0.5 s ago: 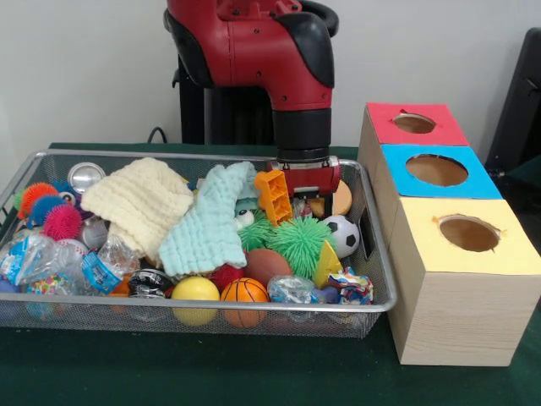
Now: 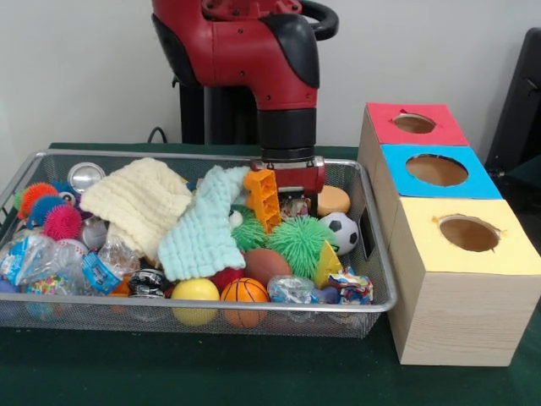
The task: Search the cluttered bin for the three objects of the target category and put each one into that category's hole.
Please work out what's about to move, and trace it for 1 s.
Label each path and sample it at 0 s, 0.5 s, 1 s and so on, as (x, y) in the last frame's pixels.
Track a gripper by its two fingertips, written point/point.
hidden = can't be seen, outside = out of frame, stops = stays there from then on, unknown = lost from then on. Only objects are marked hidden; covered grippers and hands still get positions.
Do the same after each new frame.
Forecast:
orange toy block: (263, 200) (283, 216) (303, 204)
light blue cloth: (205, 226) (199, 226) (190, 225)
cream cloth: (139, 204) (132, 205) (119, 206)
colorful crumpled wrapper: (286, 201) (270, 189) (267, 184)
gripper: (301, 234)/(274, 236) (250, 221)/(223, 221) (212, 226)/(185, 227)

